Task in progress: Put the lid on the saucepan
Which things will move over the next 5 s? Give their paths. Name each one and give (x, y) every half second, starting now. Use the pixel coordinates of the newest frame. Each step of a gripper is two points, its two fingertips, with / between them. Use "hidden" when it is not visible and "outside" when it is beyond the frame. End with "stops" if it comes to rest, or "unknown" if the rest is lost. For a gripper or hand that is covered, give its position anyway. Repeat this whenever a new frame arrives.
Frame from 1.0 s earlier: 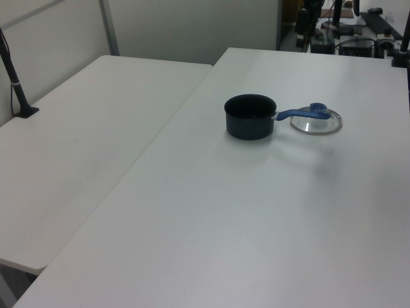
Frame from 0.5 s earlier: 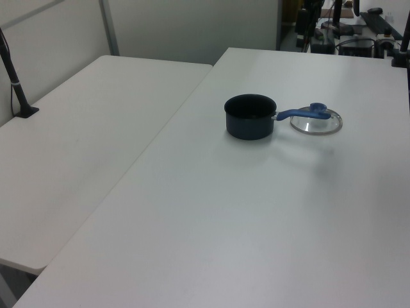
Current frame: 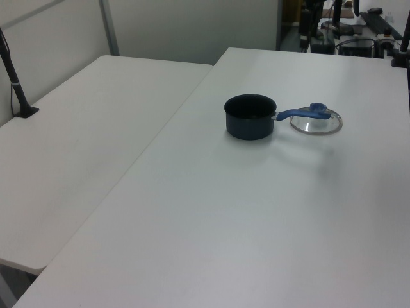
glass lid with blue knob: (316, 119) (316, 119) (316, 119) (316, 119) (316, 119) (316, 118) (314, 103) (308, 71) (277, 71) (257, 89) (250, 101)
gripper: (312, 37)/(304, 48) (337, 45)/(335, 58) (335, 72)/(333, 85) (326, 98)/(316, 110) (324, 98)/(314, 110) (321, 106)/(312, 117) (316, 101)/(309, 109) (317, 53)/(308, 60) (283, 62)/(268, 67) (267, 79)/(250, 82) (259, 92)/(242, 95)

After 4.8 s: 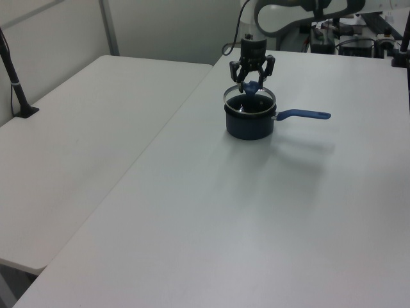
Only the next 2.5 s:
gripper: (260, 88)/(243, 92) (258, 95)/(241, 98) (263, 89)/(238, 93) (297, 34)/(270, 37) (324, 24)/(300, 29) (320, 26)/(310, 36)

